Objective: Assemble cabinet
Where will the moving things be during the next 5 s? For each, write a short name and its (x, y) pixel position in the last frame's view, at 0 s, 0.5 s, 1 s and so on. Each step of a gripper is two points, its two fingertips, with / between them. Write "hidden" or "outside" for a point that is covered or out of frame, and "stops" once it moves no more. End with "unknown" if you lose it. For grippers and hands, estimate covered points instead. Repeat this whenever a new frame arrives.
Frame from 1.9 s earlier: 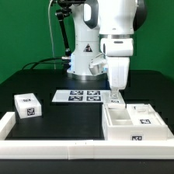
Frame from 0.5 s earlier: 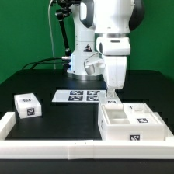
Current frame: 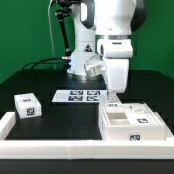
white cabinet door with handle: (111, 102) (111, 103) (112, 105) (114, 110) (115, 112) (115, 113) stops
gripper: (111, 100)/(110, 100) (110, 102)/(110, 101) (111, 103)/(111, 102) (114, 108)/(113, 107) (116, 114)/(115, 113) (115, 114)/(115, 113) (114, 115)/(109, 105) (110, 93)/(111, 88) (108, 94)/(112, 88) (105, 96)/(125, 92) (104, 97)/(131, 93)

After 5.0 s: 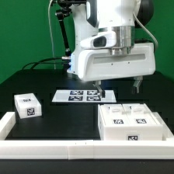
white cabinet body: (129, 123) (129, 123) (129, 123) (129, 123) (129, 122) (128, 120) (127, 114) (128, 110) (129, 108) (131, 108) (135, 110)
white cabinet door with handle: (116, 114) (116, 114) (116, 114) (116, 114) (116, 114) (116, 111) (116, 107) (117, 104) (119, 105) (119, 106) (124, 110)
white cabinet door with handle: (137, 114) (137, 114) (137, 114) (137, 114) (137, 113) (136, 110) (137, 105) (139, 103) (141, 104) (142, 106) (148, 110)
gripper: (104, 97)/(131, 93) (108, 103)/(139, 100) (107, 115)/(137, 112) (104, 121)/(133, 118) (112, 120)/(123, 119) (116, 119)/(117, 119) (116, 103)/(116, 103) (117, 86)/(117, 86) (119, 82)/(119, 82) (121, 77)/(121, 77) (123, 73)/(123, 73)

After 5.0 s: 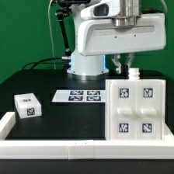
white cabinet body: (135, 110) (137, 113) stops
white cabinet door with handle: (124, 110) (125, 119) stops
white cabinet door with handle: (148, 110) (152, 120) stops
white rectangular cabinet top: (28, 105) (28, 105) (28, 105) (28, 105) (28, 105) (28, 105) (28, 105) (28, 105) (28, 105) (39, 96) (50, 87)
gripper: (123, 73)/(123, 73) (126, 69)/(126, 69) (101, 79)/(122, 77) (49, 85)/(77, 81) (37, 84)/(65, 81) (23, 91)/(50, 86) (15, 100)/(42, 94) (14, 105)/(40, 99) (14, 108)/(40, 102) (18, 107)/(36, 103) (33, 94)/(51, 91)

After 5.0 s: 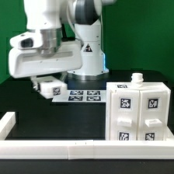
white cabinet body: (137, 113) (137, 113) (137, 113) (137, 113) (137, 113) (137, 113) (137, 113) (137, 113) (137, 113) (136, 111) (135, 110)
white cabinet door with handle: (125, 119) (125, 119) (125, 119) (125, 119) (125, 119) (125, 119) (125, 119) (125, 119) (125, 118) (124, 116) (123, 116)
white cabinet door with handle: (152, 120) (152, 120) (152, 120) (152, 120) (152, 120) (152, 120) (152, 120) (152, 120) (152, 119) (150, 116) (149, 115)
white rectangular cabinet top: (50, 87) (77, 68) (89, 63) (107, 57) (117, 56) (122, 58) (131, 63) (138, 69) (141, 69) (140, 69) (142, 71)
gripper: (33, 94)/(51, 91) (65, 71)/(85, 69) (77, 64)/(99, 63) (85, 60)/(107, 59) (105, 57)/(129, 55) (107, 60)/(131, 58) (117, 66)/(141, 63) (123, 72)/(148, 69) (125, 71)/(149, 69) (126, 72)/(150, 69) (126, 75)/(150, 73)

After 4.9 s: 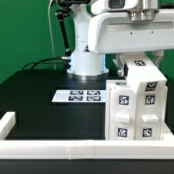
white rectangular cabinet top: (141, 72) (142, 69) (143, 66) (141, 65) (139, 66) (137, 67) stops
gripper: (126, 75)/(150, 73) (127, 70)/(151, 69) (129, 69)/(152, 67) (127, 69)/(150, 68) (124, 71)/(146, 70) (124, 71)/(146, 70) (118, 69)/(150, 68) (116, 67)/(148, 64) (117, 70)/(149, 67) (121, 73)/(147, 70) (123, 73)/(145, 71)

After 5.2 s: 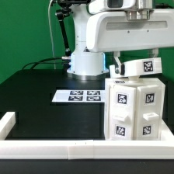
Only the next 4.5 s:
white rectangular cabinet top: (136, 68) (136, 68) (136, 67) (137, 67) (138, 68) (138, 68) (139, 70) (135, 71) (133, 71) (133, 71)
gripper: (123, 73)/(145, 71) (123, 73)/(146, 71) (122, 72)/(149, 71) (123, 71)/(149, 70) (126, 71)/(148, 71) (129, 71)/(142, 72) (132, 71)/(137, 73) (134, 71)/(135, 74) (137, 60)/(142, 61) (137, 58)/(145, 57)

